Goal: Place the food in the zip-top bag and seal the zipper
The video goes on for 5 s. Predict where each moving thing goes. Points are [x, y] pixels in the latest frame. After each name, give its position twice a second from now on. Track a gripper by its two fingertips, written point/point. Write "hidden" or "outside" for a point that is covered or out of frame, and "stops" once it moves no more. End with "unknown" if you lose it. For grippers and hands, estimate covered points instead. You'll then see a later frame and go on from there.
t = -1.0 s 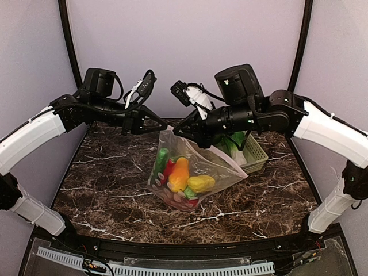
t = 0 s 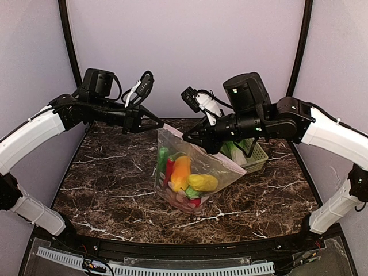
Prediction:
clear zip-top bag of toy food: [191, 171] [186, 168] [180, 166] [174, 163] [169, 158] [167, 150] [177, 147] [177, 151] stops
left gripper: [164, 123]/[163, 126] [159, 120]/[158, 122] [152, 118]/[151, 120] [145, 116]/[144, 118] [139, 114]/[138, 116] [134, 111]/[134, 113] [136, 114]/[136, 116] [122, 125]/[122, 128] [99, 142]/[99, 146] [94, 153]/[95, 157] [95, 160]/[95, 164]
right gripper: [183, 136]/[183, 139] [189, 141]/[189, 144] [191, 141]/[191, 144] [193, 142]/[193, 145] [195, 143]/[195, 146] [199, 145]/[199, 147] [212, 136]/[213, 139] [237, 136]/[237, 139] [272, 146]/[272, 151] [283, 152]/[282, 158] [286, 155]/[285, 162]

